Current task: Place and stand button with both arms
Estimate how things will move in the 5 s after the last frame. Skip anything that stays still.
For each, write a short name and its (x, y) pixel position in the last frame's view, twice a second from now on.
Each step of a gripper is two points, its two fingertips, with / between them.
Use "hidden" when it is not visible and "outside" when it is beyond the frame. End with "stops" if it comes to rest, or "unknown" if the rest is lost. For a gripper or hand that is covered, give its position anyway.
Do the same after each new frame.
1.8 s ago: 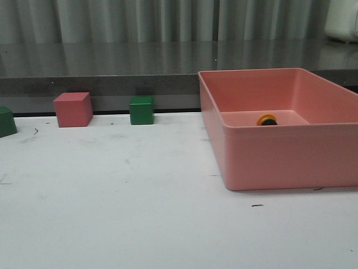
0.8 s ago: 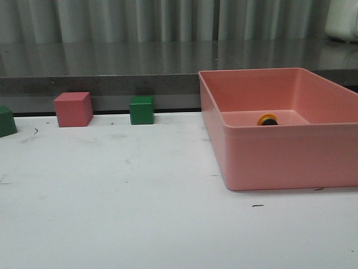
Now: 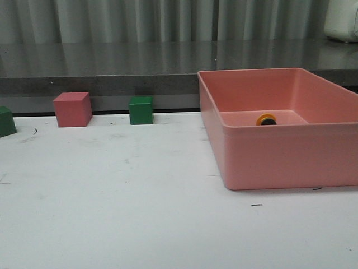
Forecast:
yellow-capped push button: (271, 128) (271, 128) (271, 128) (271, 128) (271, 128) (271, 128) (272, 128) (276, 106) (216, 80) (103, 80) (106, 149)
robot's right gripper: outside outside outside outside (282, 68)/(322, 71) (254, 115)/(288, 116) (255, 139)/(284, 139) (262, 136)/(283, 136) (244, 41)/(268, 44) (73, 97)/(104, 99) (97, 167)/(123, 166)

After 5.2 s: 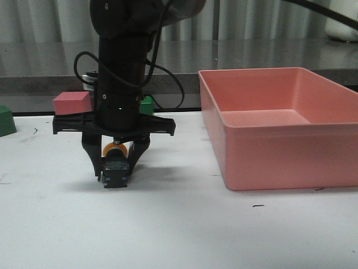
robot's left gripper: outside outside outside outside outside outside outside outside outside (37, 71)/(75, 71) (68, 117)/(113, 116)
robot's right gripper: (99, 177)/(125, 176) (84, 148)/(118, 149) (86, 95)/(86, 95) outside outside outside outside outside stops

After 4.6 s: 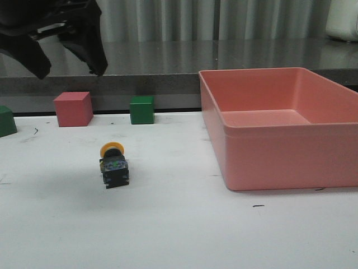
yellow-capped push button: (114, 165) (114, 165) (114, 165) (114, 165) (115, 166) (99, 136) (69, 116) (65, 111) (73, 138) (74, 155) (72, 159)
robot's left gripper: (52, 77)/(95, 75) (76, 129)/(119, 129) (103, 152)/(144, 148) (94, 164)/(136, 159) (107, 172)/(132, 168) (102, 148)/(121, 147) (70, 109)/(90, 109) (63, 101)/(81, 102) (75, 129)/(92, 134) (77, 151)/(93, 157) (72, 149)/(99, 159)

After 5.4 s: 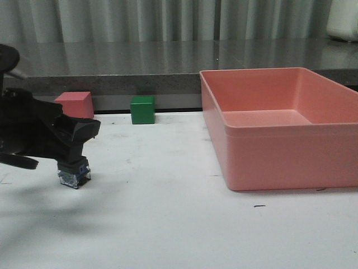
robot's left gripper: (74, 128)/(102, 139) (31, 75)/(63, 81) outside outside outside outside outside outside stops

